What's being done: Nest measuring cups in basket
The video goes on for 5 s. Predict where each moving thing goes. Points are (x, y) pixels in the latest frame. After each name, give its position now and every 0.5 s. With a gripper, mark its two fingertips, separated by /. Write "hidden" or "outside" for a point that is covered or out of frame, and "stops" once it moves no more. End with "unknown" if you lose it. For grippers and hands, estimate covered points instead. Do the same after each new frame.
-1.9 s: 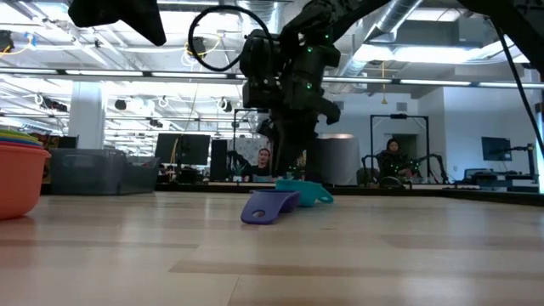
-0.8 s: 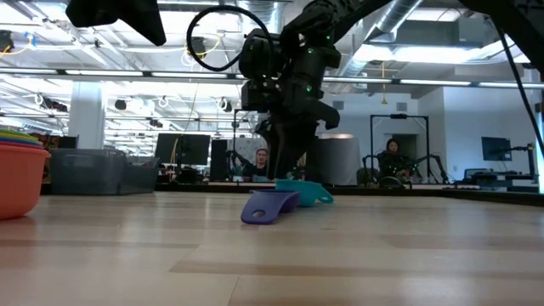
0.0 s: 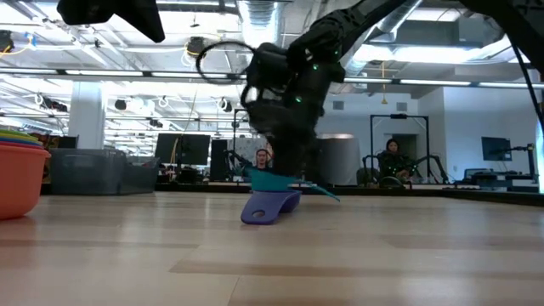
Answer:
teal measuring cup: (280, 182) (214, 87) (196, 53) (194, 49) (189, 42) (173, 34) (105, 21) (20, 35) (2, 77) (4, 83) (6, 90)
robot's left gripper: (165, 37)/(165, 37) (153, 40)/(157, 36) (177, 44)/(186, 33) (193, 50)/(197, 47) (196, 50)/(196, 50) (171, 38)/(171, 38) outside outside outside outside outside
robot's right gripper: (273, 187)/(275, 188) (214, 86)/(216, 88) (205, 68)/(206, 71) (203, 62)/(204, 65) (196, 54)/(199, 59) (184, 36)/(192, 51) outside outside outside outside outside

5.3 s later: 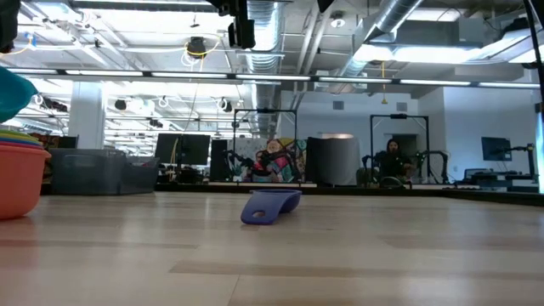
teal measuring cup: (7, 94) (5, 133) (5, 133) (5, 133) (5, 133) (6, 133) (9, 133) stops
robot's right gripper: outside outside outside outside/(183, 15) (190, 11)/(195, 30) (191, 13)/(196, 32) (191, 12)/(196, 30) (192, 13)/(197, 32) (193, 12)/(199, 33) (194, 14)/(199, 34) (204, 28)/(209, 48)

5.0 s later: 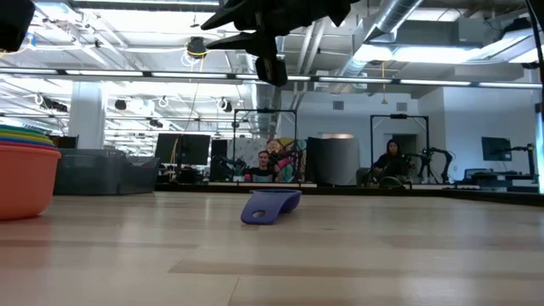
teal measuring cup: (13, 133) (31, 135) stops
purple measuring cup: (271, 206) (271, 206) (271, 206) (271, 206) (271, 206) (271, 206) (272, 205) (274, 182) (257, 97) (244, 70) (235, 69)
orange measuring cup with nested colorful cups: (24, 176) (41, 177) stops
robot's left gripper: outside outside (45, 72)/(45, 72) (114, 52)/(114, 52) (133, 48)/(133, 48) (137, 50)/(137, 50) (138, 52)/(138, 52) (144, 61)/(144, 61) (176, 42)/(177, 40) (216, 57)/(224, 46) (239, 63)/(240, 62)
robot's right gripper: (204, 28)/(209, 48) (235, 83)/(243, 97) (255, 137)/(264, 144) (251, 156)/(271, 164) (255, 174)/(275, 181) (289, 188)/(308, 189) (278, 185)/(299, 189) (292, 208)/(301, 208) (262, 96)/(266, 98) (259, 83)/(262, 85) (257, 80)/(259, 82)

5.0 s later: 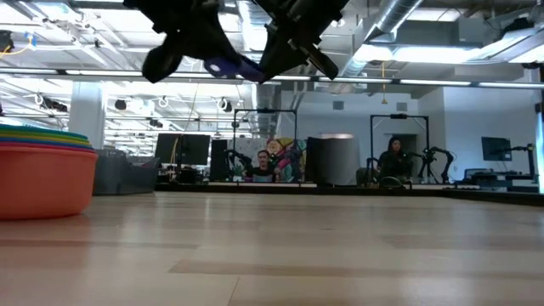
purple measuring cup: (235, 69) (168, 55) (101, 60) (43, 94) (28, 125) (27, 128) stops
robot's left gripper: (239, 63)/(240, 62) (170, 51)/(170, 51) (41, 24)/(41, 24) outside outside outside outside outside outside outside outside
robot's right gripper: (257, 80)/(259, 82) (237, 59)/(247, 70) (217, 24)/(232, 53) (221, 32)/(235, 58) (221, 31)/(235, 57) (222, 32)/(236, 58) (223, 34)/(238, 60) (228, 39)/(243, 66) (205, 107)/(225, 131) (149, 166)/(176, 196) (97, 147)/(126, 183)

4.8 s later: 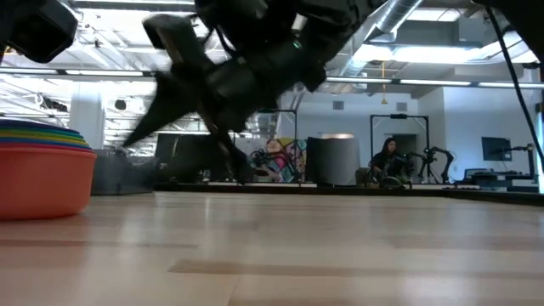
robot's right gripper: (123, 153)/(150, 185) (67, 150)/(98, 191) (59, 131)/(79, 163) (55, 129)/(57, 132) (52, 119)/(54, 121) (55, 116)/(56, 118) (59, 122)/(60, 123) (59, 121)/(60, 122) (119, 160)/(120, 161) (85, 127)/(86, 128) (75, 154)/(75, 154)

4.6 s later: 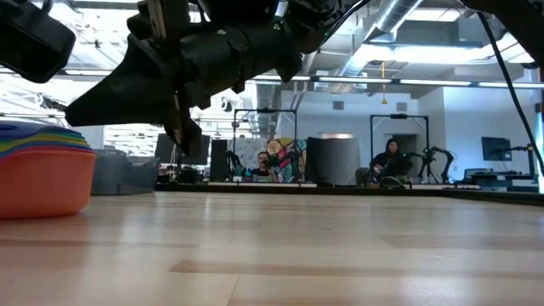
teal measuring cup: (32, 138) (23, 139) (14, 140) stops
purple measuring cup: (25, 131) (19, 130) stops
orange measuring cup with nested colorful cups: (42, 177) (33, 177) (25, 178) stops
robot's left gripper: outside outside outside outside outside outside outside/(47, 44) outside outside/(12, 71) outside/(78, 109) outside/(60, 139)
robot's right gripper: (77, 117)/(78, 117) (77, 165)/(77, 166) (45, 135)/(45, 135) (76, 161)/(77, 163) (121, 139)/(128, 151) (194, 124)/(201, 133) (236, 100)/(241, 106) (248, 109)/(252, 114) (254, 113)/(257, 118) stops

